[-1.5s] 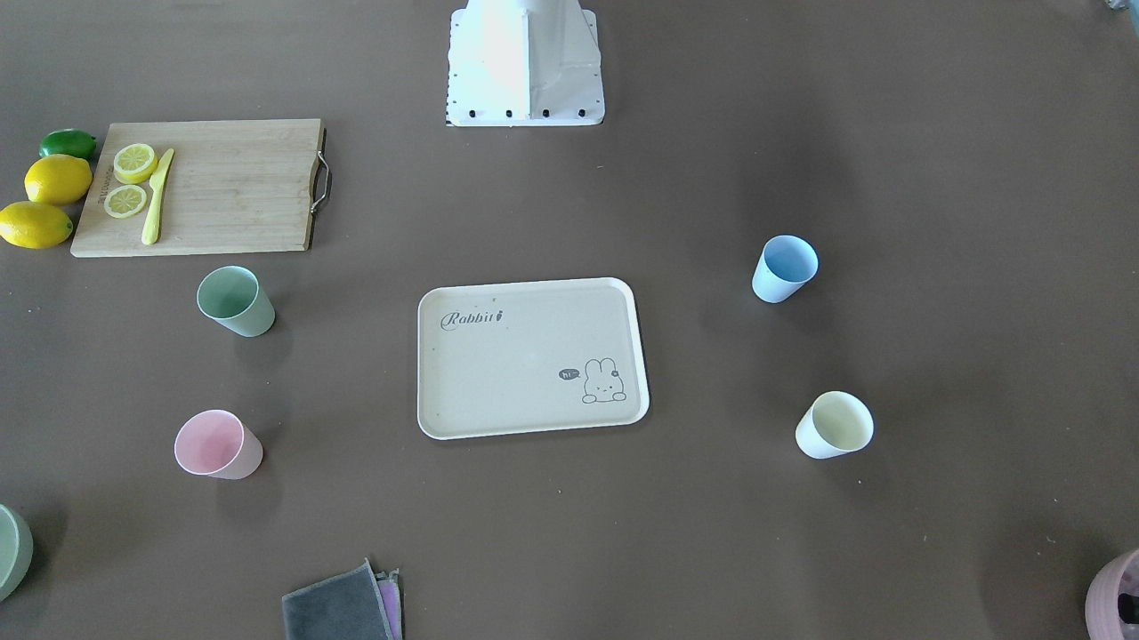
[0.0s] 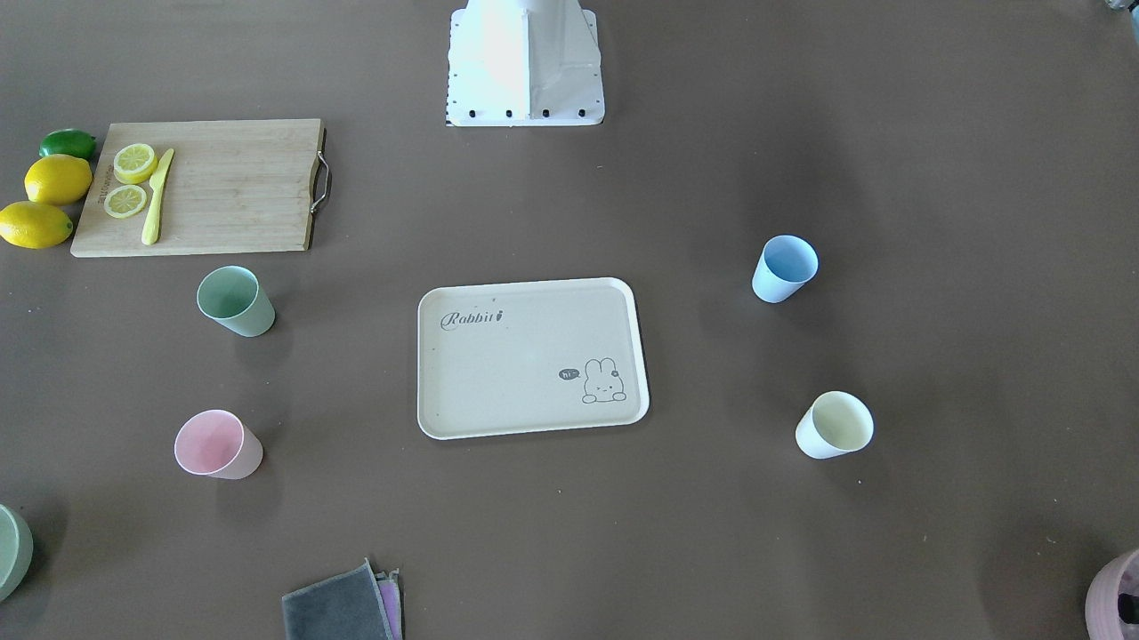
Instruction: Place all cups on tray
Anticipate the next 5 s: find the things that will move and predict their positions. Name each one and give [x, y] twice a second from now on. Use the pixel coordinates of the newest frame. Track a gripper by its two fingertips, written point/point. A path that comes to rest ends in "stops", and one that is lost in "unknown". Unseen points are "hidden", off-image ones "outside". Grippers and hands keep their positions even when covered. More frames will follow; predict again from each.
robot's left gripper: outside outside/[1136, 213] outside/[1137, 215] outside/[1114, 231] [1089, 278]/[1021, 261] [981, 277]/[915, 266] [878, 250]/[817, 247] [850, 253]/[793, 249] [846, 262]/[793, 257] [817, 260]/[783, 256] [798, 263]/[796, 262]

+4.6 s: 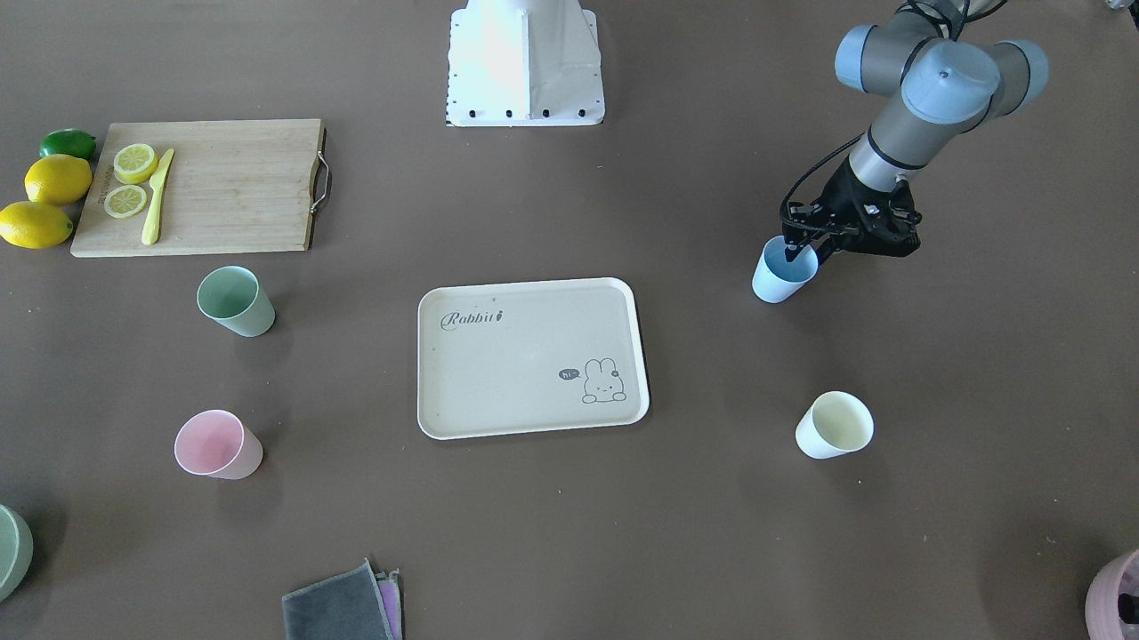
blue cup: [785, 268] [780, 260] [775, 267] [730, 280] [658, 296] [586, 313] stops
green cup: [235, 300] [235, 300] [235, 300] [235, 300] [235, 300] [235, 300] [235, 300] [235, 300] [235, 300] [260, 292] [289, 286]
robot's left gripper: [814, 260]/[783, 256] [799, 264]/[797, 264] [774, 271]/[772, 271] [664, 265]/[663, 265] [605, 276]/[603, 276] [599, 302]/[597, 303] [628, 320]/[600, 325] [650, 316]/[588, 327] [648, 316]/[586, 327] [686, 333]/[619, 341] [831, 411]/[756, 417]
robot's right gripper: outside outside outside [121, 257]/[48, 259] [208, 264]/[138, 265] [235, 266]/[167, 264] [248, 280]/[180, 276] [239, 288]/[172, 282] [235, 297]/[173, 290] [238, 296]/[233, 296] [266, 286]/[264, 286]

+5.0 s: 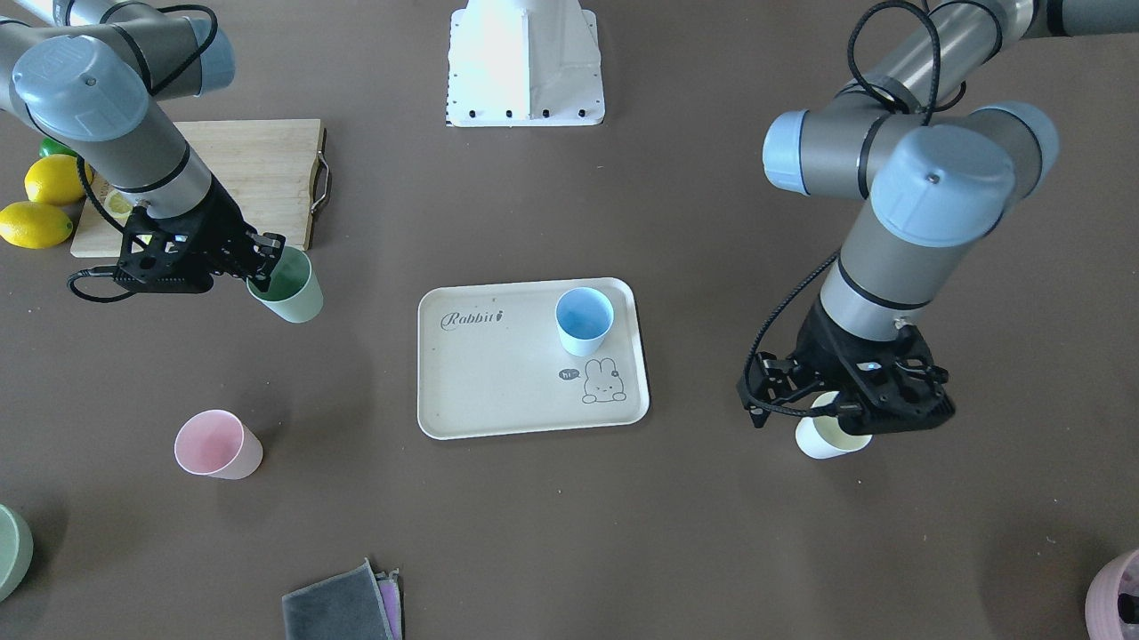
green cup: [285, 284] [355, 305] [425, 326] [452, 324] [471, 318] stops
cream cup: [835, 425] [835, 425] [835, 425] [835, 425] [835, 425] [835, 425] [835, 425] [794, 416] [745, 406] [669, 393] [592, 380]
robot's left gripper: [823, 406]/[748, 412] [927, 460]/[849, 459] [940, 458]/[865, 454] [928, 452]/[855, 446] [893, 437]/[824, 430] [891, 428]/[827, 419] [871, 427]/[837, 422] [846, 423]/[844, 423] [785, 407]/[783, 407] [621, 368]/[619, 369] [598, 370]/[596, 371]
robot's right gripper: [264, 286]/[261, 286] [334, 300]/[332, 300] [406, 330]/[404, 330] [450, 314]/[447, 314] [466, 312]/[435, 311] [447, 311]/[378, 306] [416, 327]/[344, 321] [372, 342]/[297, 336] [297, 363]/[220, 361] [161, 393]/[78, 396] [113, 412]/[31, 414]

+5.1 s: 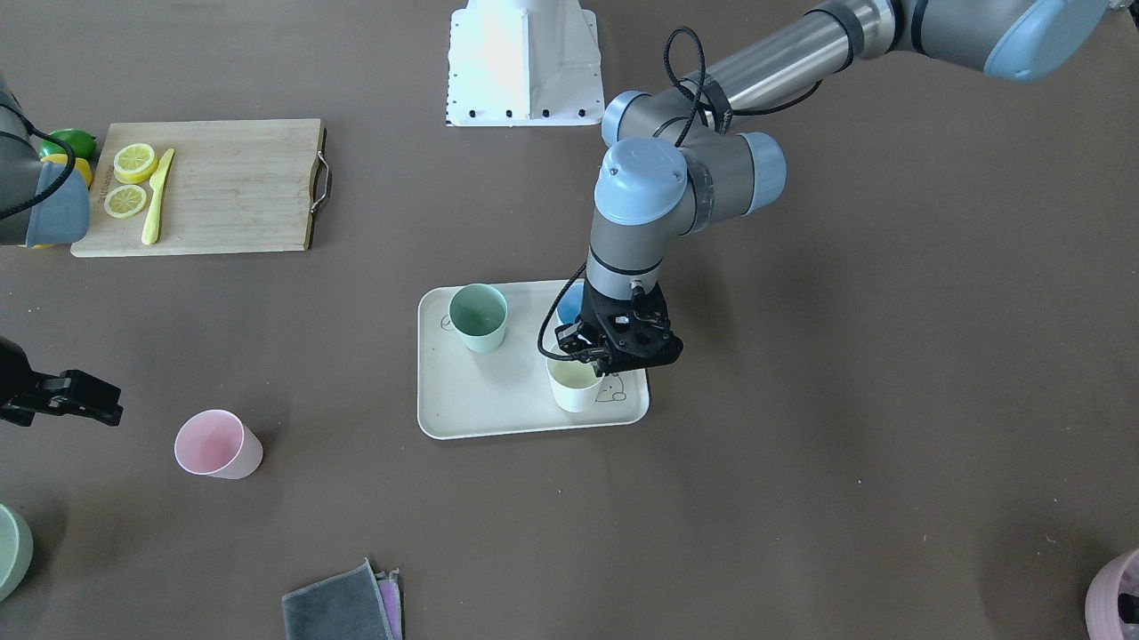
pink cup: [217, 444] [217, 444] [217, 444] [232, 442] [278, 434] [324, 426] [381, 413] [443, 396] [492, 382] stops
robot's left gripper: [598, 370]/[596, 370] [606, 363]/[594, 364] [640, 340]/[581, 344] [684, 323]/[609, 326] [701, 324]/[624, 328] [769, 343]/[689, 346] [870, 368]/[789, 361] [949, 381]/[866, 372] [1010, 381]/[925, 376] [1093, 375]/[1008, 371] [1126, 346]/[1047, 343]
robot's right gripper: [116, 418]/[34, 419] [169, 446]/[92, 444] [212, 440]/[139, 437] [224, 435]/[164, 434] [211, 436]/[208, 436] [263, 429]/[261, 429] [400, 391]/[398, 391] [460, 365]/[458, 365] [482, 382]/[446, 377] [343, 396]/[261, 392] [61, 313]/outside

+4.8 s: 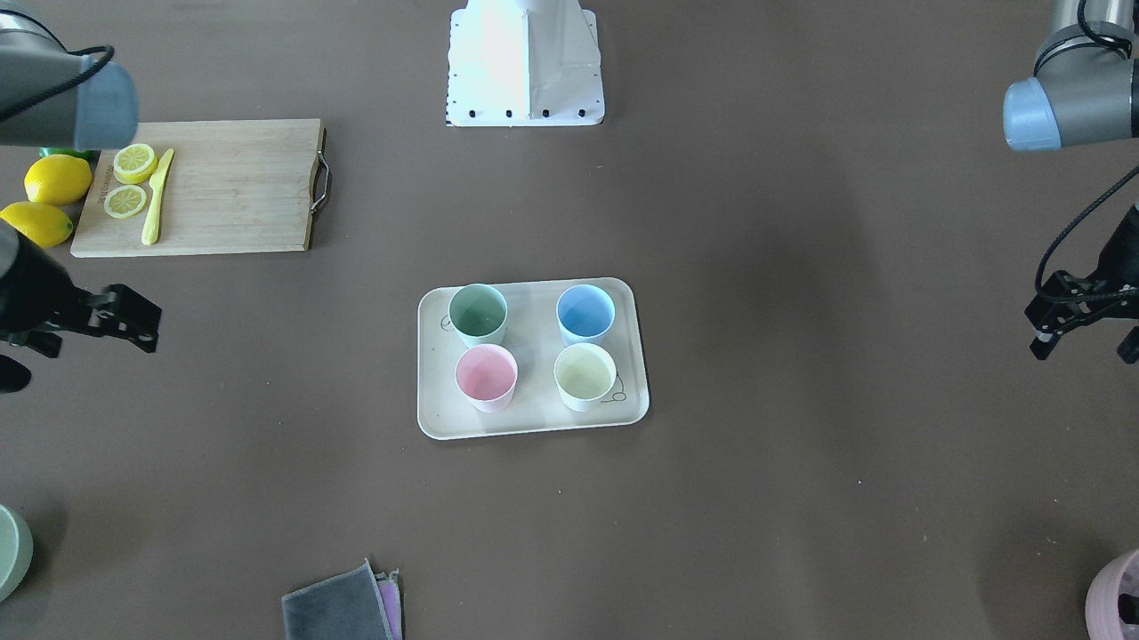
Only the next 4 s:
robot's left gripper: [1116, 357]/[1036, 353] outside/[1111, 301] outside outside outside outside stops
robot's right gripper: [149, 344]/[59, 350] outside outside outside stops

